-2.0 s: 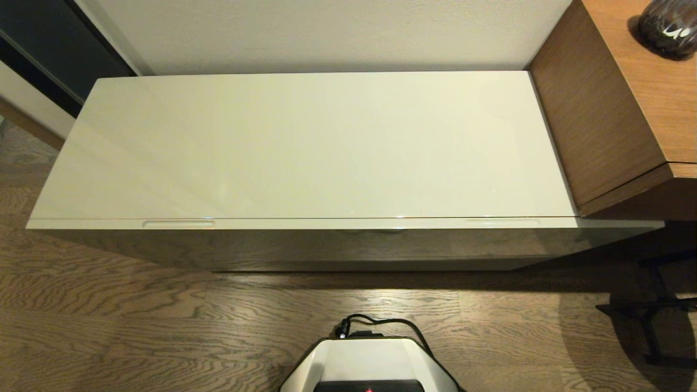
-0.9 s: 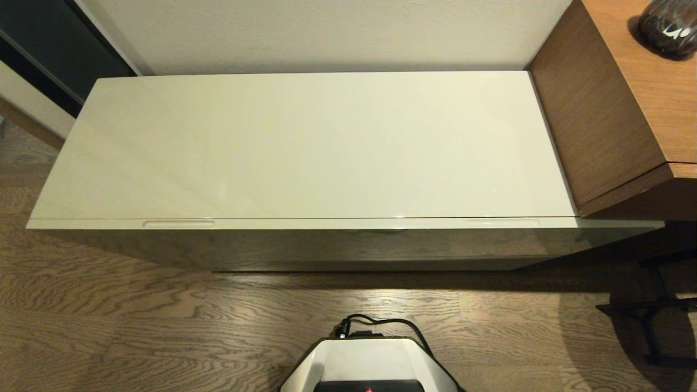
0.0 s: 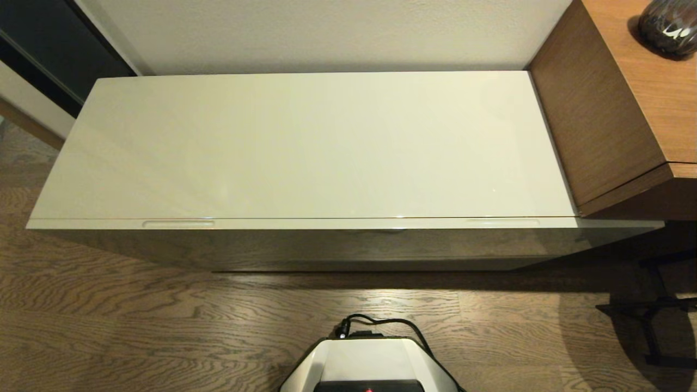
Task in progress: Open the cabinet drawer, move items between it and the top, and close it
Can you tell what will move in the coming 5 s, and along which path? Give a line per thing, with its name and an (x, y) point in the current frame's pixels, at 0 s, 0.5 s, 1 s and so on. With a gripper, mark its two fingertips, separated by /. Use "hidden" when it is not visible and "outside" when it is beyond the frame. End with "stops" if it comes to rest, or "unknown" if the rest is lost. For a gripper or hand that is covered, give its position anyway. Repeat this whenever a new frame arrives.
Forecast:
glossy white cabinet drawer: (345, 237) (345, 237) (345, 237) (345, 237) (345, 237) (345, 237) (345, 237) (345, 237) (345, 237) (345, 240) (345, 258)
robot's right gripper: outside outside outside outside outside (609, 211)/(611, 211) (527, 213)/(528, 213) (503, 232)/(504, 232) (498, 222)/(499, 223) (497, 239)/(499, 239) (521, 283)/(522, 283)

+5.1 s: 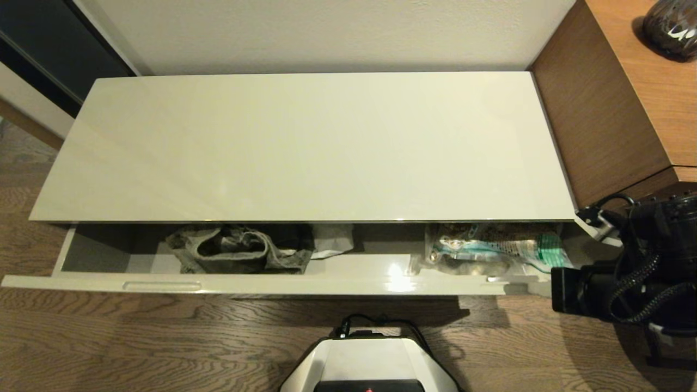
glossy white cabinet drawer: (345, 261) (346, 301) (346, 310) stops
white slippers in clear plastic bag: hidden (443, 247) (442, 261) stops
robot's right gripper: (526, 290)/(528, 290) (620, 348)/(622, 348) outside outside outside outside outside outside (585, 371)/(632, 341) (498, 334)/(541, 305) (485, 332)/(530, 307)

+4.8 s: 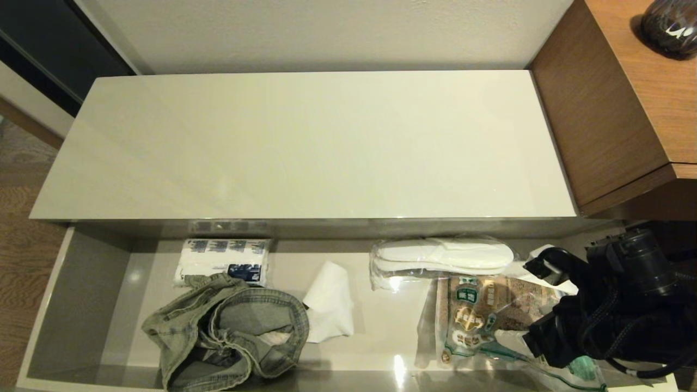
robot's right gripper: (490, 340)/(532, 311) (481, 325)/(527, 301) (482, 328)/(528, 304) (479, 328)/(525, 305) (471, 326)/(516, 306) (471, 327)/(516, 307) (466, 326)/(512, 309) (462, 325)/(508, 310) (453, 318)/(498, 304) stops

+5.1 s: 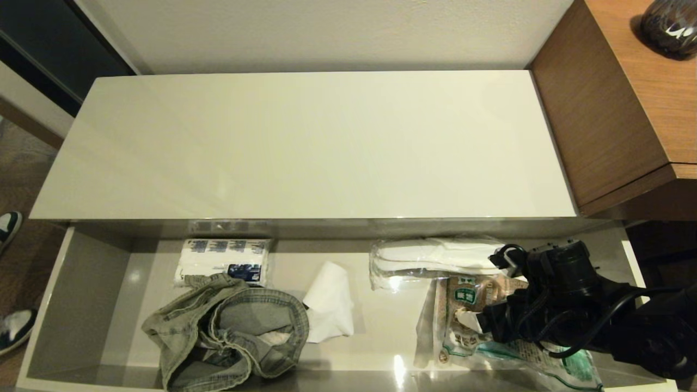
robot's right gripper: (453, 321)/(498, 306) (453, 321)/(498, 307) (454, 322)/(498, 307) (454, 322)/(498, 308) (455, 323)/(500, 309) (462, 311)/(506, 299) (469, 285)/(515, 276) (476, 275)/(523, 267) (477, 272)/(524, 266) (474, 268)/(520, 263) (474, 276)/(520, 266)

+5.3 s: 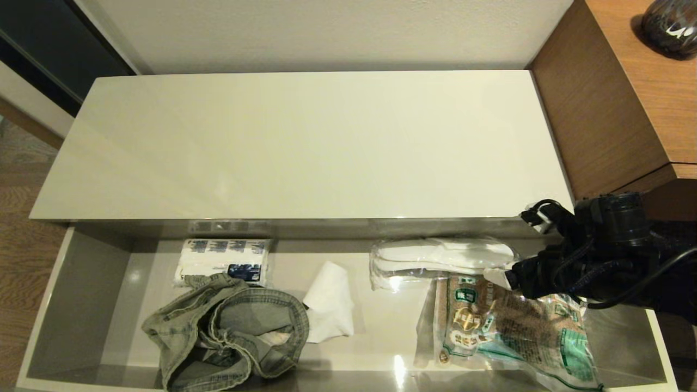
robot's right gripper: (478, 276)/(524, 259) (471, 276)/(514, 247) (455, 286)/(492, 247) (445, 294)/(480, 253) (439, 285)/(475, 246) (435, 272)/(473, 237) (434, 261)/(474, 230) (431, 264)/(470, 234) (421, 280)/(458, 247) stops

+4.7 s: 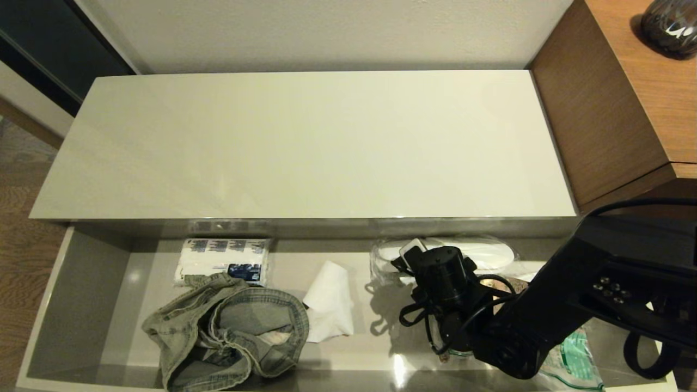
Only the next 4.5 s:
white slippers in clear plastic bag: (442, 261) (442, 261) (442, 261) (442, 261) (442, 259) (443, 259) (465, 260) (491, 239) (526, 190) (562, 113)
robot's right gripper: (416, 282)/(453, 253) (419, 277)/(456, 250) (423, 271)/(459, 245) (434, 262)/(447, 253) (438, 260)/(445, 255) (441, 259)/(448, 254) (468, 267)/(476, 261) (477, 243)/(488, 236) (537, 203)/(552, 195) (558, 115)/(575, 109)

